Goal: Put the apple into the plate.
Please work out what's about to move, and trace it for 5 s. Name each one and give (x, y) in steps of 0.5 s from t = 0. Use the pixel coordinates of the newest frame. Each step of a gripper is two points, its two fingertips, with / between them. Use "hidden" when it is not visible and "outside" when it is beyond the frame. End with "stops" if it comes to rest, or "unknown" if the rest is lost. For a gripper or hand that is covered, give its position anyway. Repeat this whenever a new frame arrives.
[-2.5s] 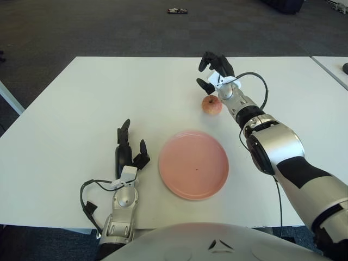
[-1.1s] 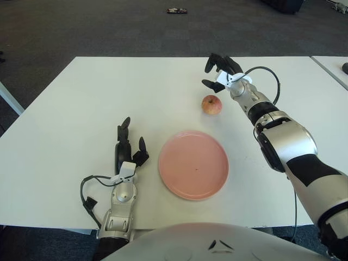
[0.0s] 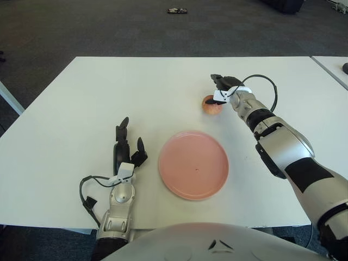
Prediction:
right gripper: (206, 102)/(212, 75) (205, 103)/(211, 76) (204, 103)/(209, 77) (202, 105)/(207, 79) (201, 105)/(205, 80) (201, 106)/(205, 81) (201, 108)/(205, 83) (202, 111)/(206, 85) (205, 116)/(207, 88) stops

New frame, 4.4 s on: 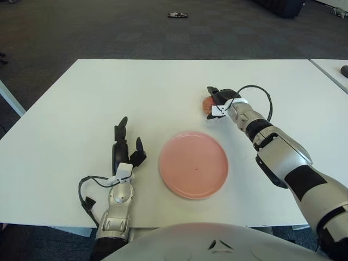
red apple: (213, 106) (213, 106) (214, 107) (215, 107) (216, 108) (216, 108) (218, 102) (219, 80) (220, 63) (217, 82) (215, 101)
right gripper: (207, 118)/(208, 88) (207, 118)/(208, 88) (208, 119)/(209, 93) (209, 119)/(210, 97) (210, 119)/(211, 98) (211, 119)/(212, 98) (212, 114)/(213, 92) (212, 93)/(214, 68) (212, 78)/(214, 48) (212, 99)/(209, 67) (213, 119)/(204, 85)

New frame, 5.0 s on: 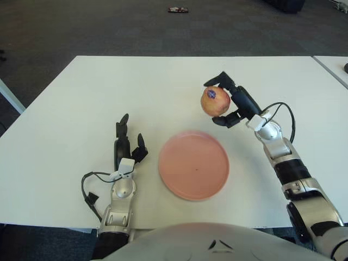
red apple: (215, 101) (215, 123) (214, 142) (214, 149) (215, 152) (216, 154) (213, 154) (208, 153) (199, 147) (198, 146) (195, 148)
right gripper: (213, 119)/(204, 85) (216, 141)/(201, 109) (219, 161)/(197, 130) (220, 167)/(197, 137) (221, 170)/(197, 140) (222, 172)/(198, 143) (219, 171)/(197, 141) (215, 169)/(195, 136) (213, 165)/(194, 135) (213, 163)/(195, 134) (214, 140)/(203, 110)

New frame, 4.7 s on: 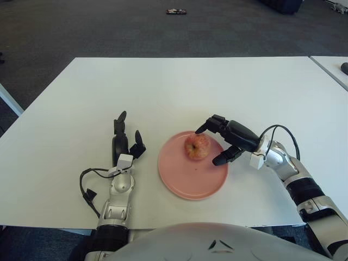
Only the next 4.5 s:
right gripper: (213, 162)/(195, 133) (216, 126)/(208, 95) (218, 96)/(219, 65) (220, 92)/(220, 64) (221, 88)/(221, 64) (220, 103)/(220, 89) (222, 115)/(223, 104) (222, 115)/(223, 107) (225, 114)/(227, 106) (226, 111)/(227, 108)

